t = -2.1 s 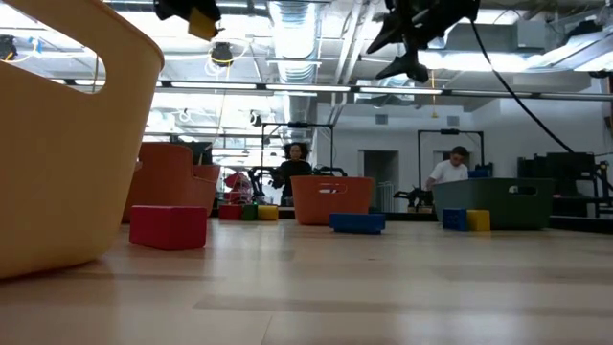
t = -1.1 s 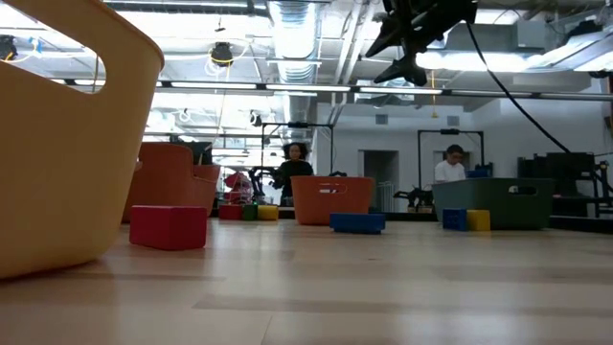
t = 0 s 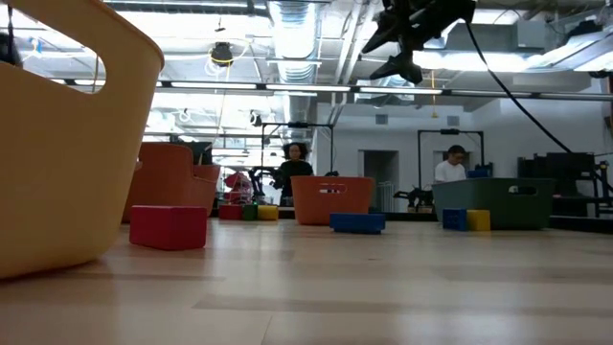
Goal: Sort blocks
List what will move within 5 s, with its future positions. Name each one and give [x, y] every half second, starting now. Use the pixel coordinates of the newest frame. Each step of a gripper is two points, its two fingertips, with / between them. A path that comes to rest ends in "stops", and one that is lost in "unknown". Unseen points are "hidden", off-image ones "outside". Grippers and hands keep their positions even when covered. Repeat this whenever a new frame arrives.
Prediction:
red block: [169, 227] [169, 227] [169, 227] [169, 227] [169, 227] [169, 227] [169, 227] [169, 227] [169, 226] [170, 225] [195, 209]
robot's left gripper: outside outside outside [109, 91]/[108, 65] [147, 106]/[148, 85] [145, 80]/[139, 57] [133, 66]/[128, 43] [134, 68]/[130, 47] [134, 66]/[130, 44] stops
robot's right gripper: [362, 52]/[370, 77] [362, 52]/[370, 77] [362, 52]/[370, 78] [346, 29]/[344, 57] [281, 29]/[289, 64] [214, 85]/[245, 122] [200, 158]/[236, 176] [166, 174]/[205, 183] [164, 206]/[204, 207] [166, 218]/[204, 217] [176, 233]/[193, 233]

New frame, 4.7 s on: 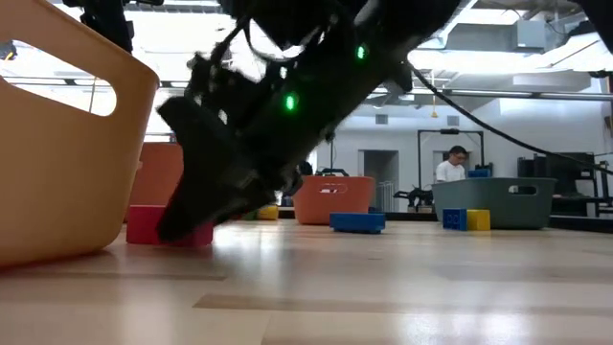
red block: [170, 225] [212, 198] [280, 178] [335, 162] hidden hidden hidden hidden hidden hidden hidden
long blue block: [357, 223] [357, 223] [357, 223] [357, 223] [357, 223] [357, 223] [357, 223] [357, 223] [357, 223] [389, 193] [423, 159]
robot's left gripper: [131, 64]/[127, 42] [133, 63]/[129, 41] [174, 58]/[176, 37] [178, 66]/[184, 48] [179, 67]/[185, 49] [177, 67]/[182, 48] [178, 66]/[182, 48] [173, 61]/[176, 40] [165, 62]/[167, 40] [166, 62]/[166, 40] [156, 68]/[158, 47]
robot's right gripper: [169, 230]/[201, 227] [215, 203]/[228, 204] [321, 148]/[327, 149] [332, 174]/[339, 177] [326, 178]/[335, 182] [336, 143]/[346, 149] [323, 138]/[333, 150] [342, 186]/[355, 193] [345, 233]/[360, 232] [363, 228]/[368, 227] [420, 160]/[425, 162]

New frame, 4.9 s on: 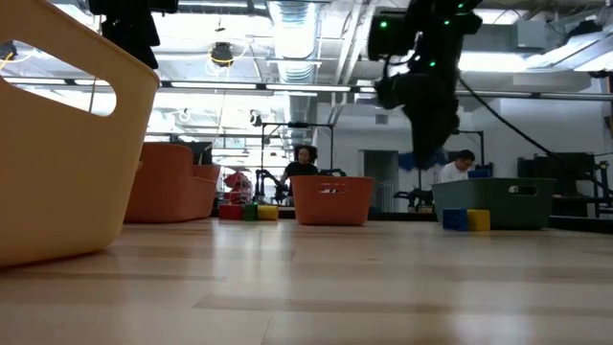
robot's left gripper: [156, 68]/[158, 47] [155, 68]/[158, 47] [151, 73]/[154, 54] [151, 73]/[155, 54] [155, 71]/[158, 51] [152, 67]/[153, 46] [152, 67]/[153, 46] [150, 66]/[150, 44] [151, 66]/[150, 44] [147, 62]/[143, 38] [138, 63]/[133, 39]
robot's right gripper: [419, 167]/[424, 169] [448, 156]/[456, 157] [470, 187]/[479, 187] [472, 187]/[488, 187] [447, 135]/[462, 140] [439, 128]/[456, 135] [473, 159]/[494, 166] outside outside outside outside

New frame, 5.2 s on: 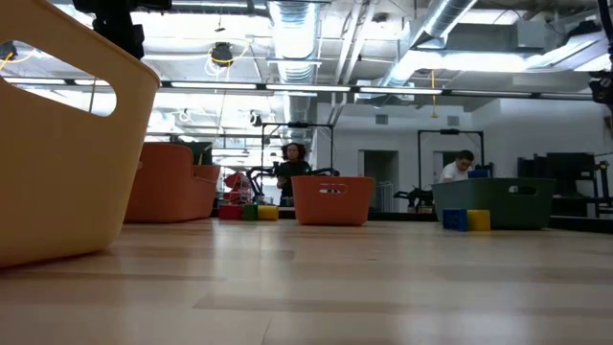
red block: hidden [601, 212] [435, 156] [365, 153] [343, 168] [333, 193] stops
robot's left gripper: [138, 64]/[132, 39] [140, 65]/[134, 42] [149, 73]/[148, 54] [163, 77]/[169, 60] [169, 77]/[178, 60] [201, 116]/[211, 102] [258, 142]/[267, 133] [262, 164]/[268, 161] [266, 170]/[269, 173] [269, 168]/[269, 174] [268, 183]/[262, 192]
robot's right gripper: outside outside [402, 146]/[410, 149] [356, 146]/[361, 149] [338, 172]/[344, 174] [338, 156]/[347, 161] [341, 75]/[348, 84] [358, 84]/[366, 94] [355, 70]/[363, 80] stops

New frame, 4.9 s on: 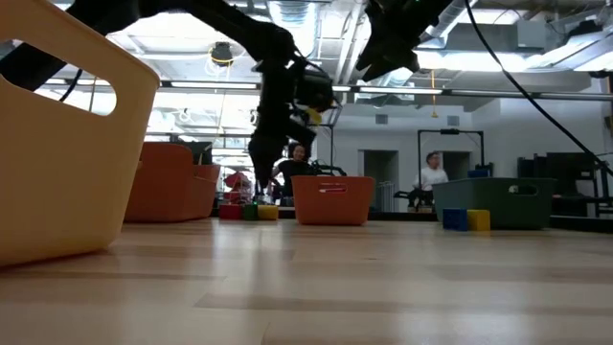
orange basket: [332, 200] [332, 200] [332, 200] [337, 200] [338, 200] [338, 200] [334, 200] [325, 198] stops
long yellow block: [267, 213] [267, 213] [267, 213] [267, 213] [263, 213] [259, 213] [253, 213] [245, 213] [239, 213] [239, 213] [246, 201]
green block: [249, 212] [249, 212] [249, 212] [249, 212] [247, 212] [244, 212] [239, 213] [233, 213] [228, 213] stops
robot's left gripper: [265, 180]/[261, 188] [270, 192]/[265, 200] [274, 201]/[269, 207] [278, 205]/[275, 211] [265, 206]/[262, 211] [265, 208]/[257, 212] [256, 206]/[248, 209] [258, 211]/[250, 213] [246, 215]/[235, 219] [243, 215]/[237, 217] [257, 205]/[252, 207]

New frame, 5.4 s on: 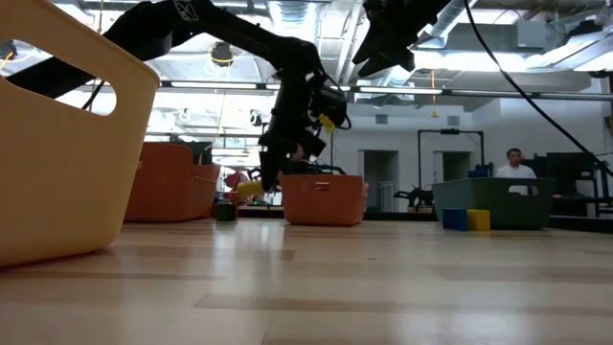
long yellow block: [252, 189] [241, 117] [199, 60] hidden hidden hidden hidden hidden hidden hidden hidden
robot's left gripper: [263, 188]/[261, 189] [270, 114]/[273, 109] [115, 13]/outside outside outside [152, 92]/[157, 65] [227, 149]/[235, 142] [228, 190]/[233, 191] [226, 197]/[235, 198] [224, 201]/[234, 201] [218, 200]/[228, 201]
robot's right gripper: [354, 63]/[360, 76] [371, 65]/[378, 76] [387, 61]/[395, 71] [378, 60]/[385, 70] [377, 59]/[385, 70] [375, 55]/[383, 67] [368, 54]/[376, 67] [368, 56]/[375, 69] [366, 54]/[373, 67] [365, 53]/[373, 66] [360, 48]/[367, 62]

